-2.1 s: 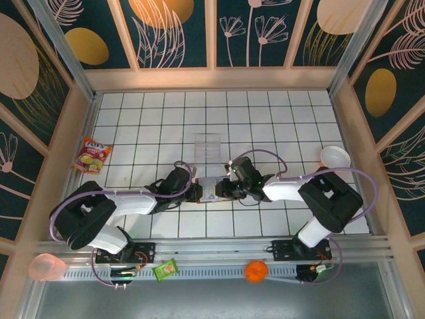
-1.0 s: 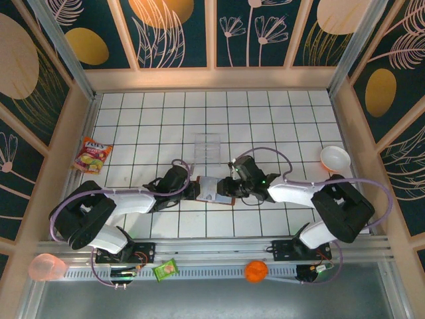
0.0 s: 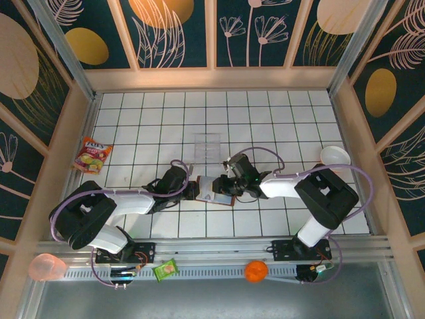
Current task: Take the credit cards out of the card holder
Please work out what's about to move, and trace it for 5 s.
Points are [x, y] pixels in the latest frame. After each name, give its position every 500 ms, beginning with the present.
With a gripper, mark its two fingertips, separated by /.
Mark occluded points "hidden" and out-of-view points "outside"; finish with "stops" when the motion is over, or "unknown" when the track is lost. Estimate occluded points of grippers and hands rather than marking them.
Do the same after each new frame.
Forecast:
white patterned credit card: [209, 189] [210, 190] [212, 190] [214, 191] [214, 191] [214, 191] [219, 190] [226, 189] [221, 184] [217, 171] [213, 158]
robot's right gripper: [210, 186]/[213, 186] [211, 187]/[212, 187] [216, 188]/[216, 188] [223, 189]/[224, 189] [221, 187]/[226, 188] [215, 190]/[219, 190] [217, 190]/[218, 190] [230, 185]/[230, 185] [222, 183]/[222, 183] [219, 184]/[220, 184] [221, 164]/[221, 164]

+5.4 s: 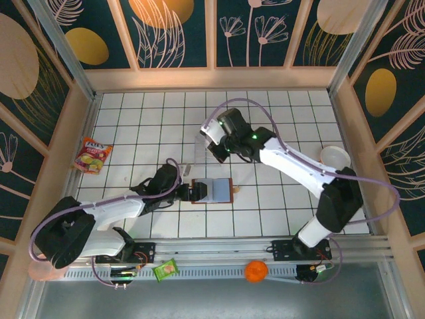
white patterned credit card: [209, 148] [209, 140] stops
robot's left gripper: [191, 187]/[208, 186] [185, 188]/[202, 186] [184, 191]/[203, 189] [184, 191]/[203, 188] [184, 191]/[203, 188] [178, 183]/[197, 179] [167, 184]/[186, 178] [167, 188]/[184, 182] [174, 188]/[187, 184] [192, 190]/[195, 189] [198, 192]/[198, 192]
robot's right gripper: [208, 143]/[208, 143] [211, 132]/[211, 132] [213, 133]/[213, 133] [211, 132]/[211, 132] [208, 132]/[209, 127] [196, 112]/[200, 106] [199, 179]/[204, 175] [195, 196]/[201, 191] [197, 193]/[197, 193] [200, 191]/[200, 191] [202, 193]/[202, 193]

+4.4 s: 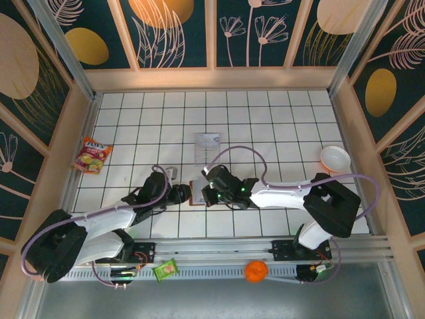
white patterned credit card: [201, 192] [202, 193] [202, 194] hidden [204, 197] [207, 195] stops
robot's left gripper: [188, 189]/[193, 187] [198, 192]/[198, 192] [204, 193]/[207, 193] [226, 201]/[228, 202] [198, 185]/[205, 184] [194, 192]/[199, 192] [194, 190]/[202, 190] stops
robot's right gripper: [201, 190]/[201, 190] [199, 192]/[200, 192] [216, 195]/[224, 193] [229, 187]/[235, 187] [213, 188]/[218, 187] [216, 194]/[219, 193] [211, 186]/[217, 185] [207, 188]/[211, 188] [207, 190]/[211, 190] [209, 192]/[213, 192] [210, 193]/[214, 193]

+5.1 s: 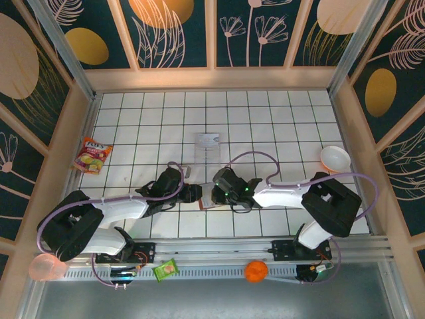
white patterned credit card: [210, 195] [212, 195] [213, 195] [214, 195] [214, 195] [214, 195] [217, 195] [223, 195] [220, 197] [212, 200] [212, 200]
robot's left gripper: [195, 188]/[203, 188] [197, 187]/[205, 187] [204, 191]/[211, 191] [204, 190]/[209, 190] [204, 190]/[209, 191] [204, 190]/[209, 190] [205, 190]/[209, 190] [205, 190]/[209, 190] [200, 188]/[206, 189] [202, 192]/[210, 192] [203, 191]/[209, 192]
robot's right gripper: [212, 193]/[216, 193] [216, 190]/[222, 190] [219, 186]/[223, 185] [218, 187]/[222, 186] [215, 186]/[219, 186] [215, 189]/[218, 189] [220, 189]/[220, 189] [227, 187]/[227, 187] [221, 191]/[221, 191] [211, 194]/[211, 194] [213, 193]/[213, 193]

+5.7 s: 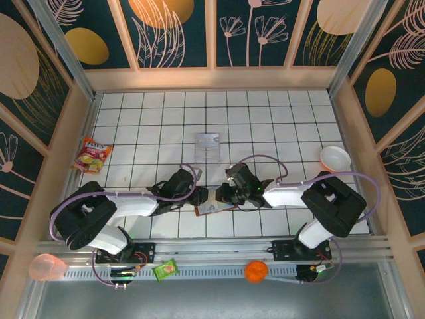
white patterned credit card: [212, 200] [213, 200] [218, 197] [221, 195] [218, 195] [218, 191] [216, 172] [205, 144] [208, 141] stops
robot's left gripper: [203, 190]/[209, 191] [203, 190]/[209, 191] [204, 190]/[209, 191] [198, 188]/[208, 189] [192, 197]/[198, 198] [193, 197]/[199, 197] [194, 193]/[202, 194] [185, 187]/[204, 187] [183, 191]/[202, 190] stops
robot's right gripper: [213, 194]/[214, 195] [213, 195]/[214, 195] [222, 191]/[222, 191] [224, 186]/[224, 186] [219, 191]/[219, 191] [215, 191]/[216, 191] [212, 153]/[212, 153] [202, 135]/[202, 135] [205, 129]/[205, 129] [204, 133]/[204, 133] [200, 128]/[202, 121]

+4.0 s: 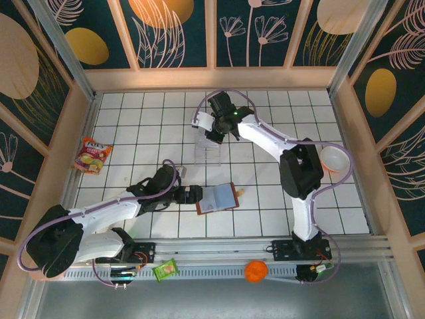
robot's left gripper: [183, 190]/[202, 190] [181, 194]/[201, 193] [182, 192]/[201, 190] [174, 188]/[194, 184] [167, 185]/[186, 180] [166, 186]/[186, 181] [173, 187]/[188, 184] [195, 194]/[197, 193] [199, 196]/[199, 196] stops
robot's right gripper: [205, 129]/[205, 129] [204, 133]/[204, 133] [200, 128]/[202, 122] [208, 136]/[215, 133] [198, 197]/[204, 192] [197, 206]/[203, 201] [200, 198]/[200, 198] [198, 197]/[199, 197] [199, 197]/[199, 197] [218, 200]/[225, 198] [211, 186]/[215, 186]

